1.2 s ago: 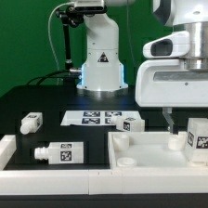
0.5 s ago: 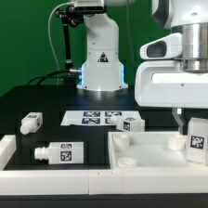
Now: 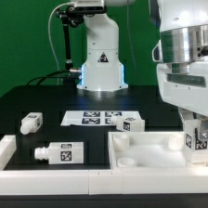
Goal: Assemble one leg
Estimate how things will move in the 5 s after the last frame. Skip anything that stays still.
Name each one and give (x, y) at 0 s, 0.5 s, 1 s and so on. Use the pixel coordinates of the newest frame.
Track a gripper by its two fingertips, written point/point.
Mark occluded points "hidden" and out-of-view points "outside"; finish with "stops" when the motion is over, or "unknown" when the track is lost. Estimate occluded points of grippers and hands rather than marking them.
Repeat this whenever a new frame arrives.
gripper: (192, 134)/(201, 138) (189, 133)/(206, 139) (175, 134)/outside (177, 138)/outside (185, 138)/(202, 140) (191, 137)/(197, 142) (187, 134)/(205, 144) (178, 136)/outside (180, 139)/outside (187, 139)/(204, 142) (191, 138)/(197, 143)

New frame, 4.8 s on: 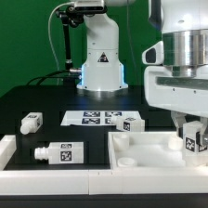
gripper: (188, 138)/(199, 143) (192, 138)/(197, 143) (183, 135)/outside (184, 138)/outside (189, 139)/outside (194, 138)/outside (200, 138)/(205, 144) (195, 134)/outside (182, 136)/outside (178, 138)/outside (183, 138)/(202, 140)

